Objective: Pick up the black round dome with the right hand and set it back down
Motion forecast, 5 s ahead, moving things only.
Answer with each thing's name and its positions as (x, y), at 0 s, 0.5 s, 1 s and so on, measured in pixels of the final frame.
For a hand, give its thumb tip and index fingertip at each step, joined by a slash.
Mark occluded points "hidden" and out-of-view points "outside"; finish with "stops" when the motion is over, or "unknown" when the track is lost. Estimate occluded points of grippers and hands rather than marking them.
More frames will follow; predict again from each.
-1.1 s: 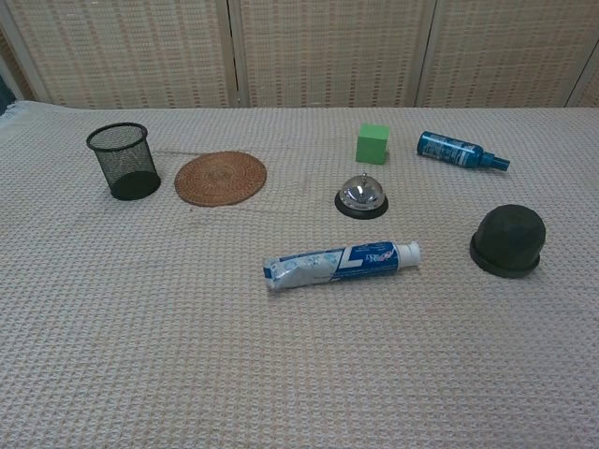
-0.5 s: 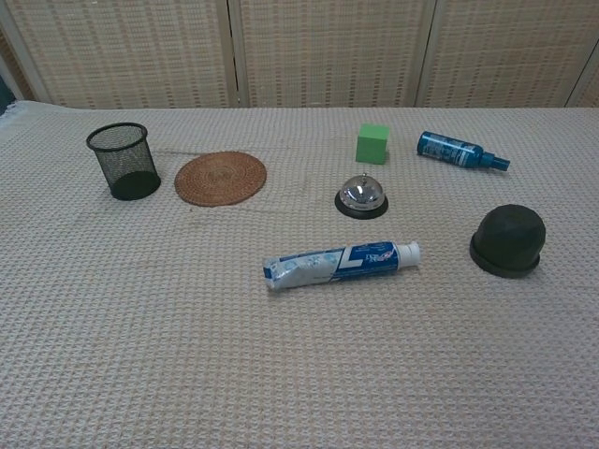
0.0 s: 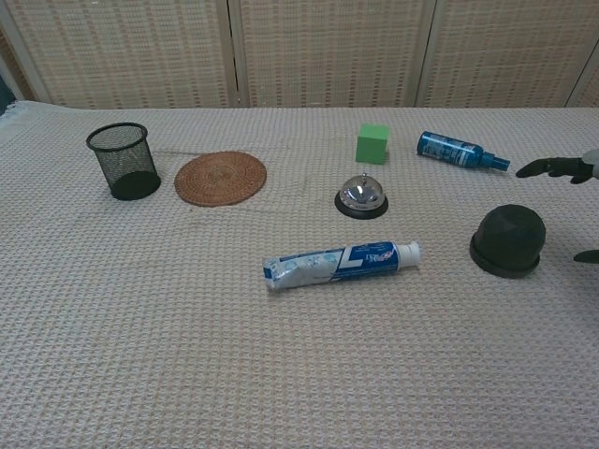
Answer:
black round dome: (510, 238) (510, 238) (511, 240) (516, 242) (525, 243) (510, 198) (548, 140) (576, 169) (528, 145) (558, 204) (558, 235)
black round tray: (504, 253) (504, 253) (505, 255) (511, 257) (520, 258) (504, 211) (540, 153) (570, 181) (510, 158) (552, 218) (553, 250)
right robot hand: (574, 258)/(517, 175) (523, 243)/(453, 191) (523, 257)/(453, 203) (524, 265)/(466, 218) (525, 266)/(485, 236) (496, 225)/(473, 187) (527, 169)/(511, 121) (559, 195)/(541, 153) (502, 177)/(476, 124) (544, 230)/(517, 193) (544, 258)/(516, 228)

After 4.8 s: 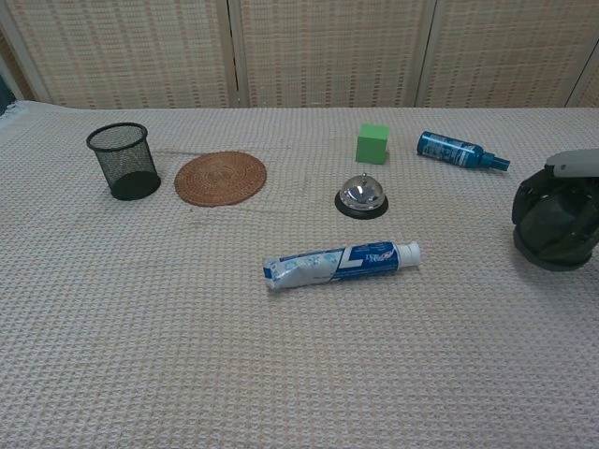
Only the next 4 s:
black round dome: (557, 230) (559, 242) (560, 246) (561, 248) (561, 248) (561, 248) (566, 246) (572, 227) hidden
black round tray: (552, 245) (555, 256) (555, 261) (555, 263) (555, 263) (556, 263) (559, 261) (552, 259) (551, 259)
right robot hand: (543, 252)/(515, 223) (545, 265)/(517, 235) (568, 264)/(510, 218) (589, 261)/(522, 196) (597, 267)/(540, 194) (589, 261)/(535, 204) (593, 256)/(550, 215) (593, 236)/(564, 192) outside

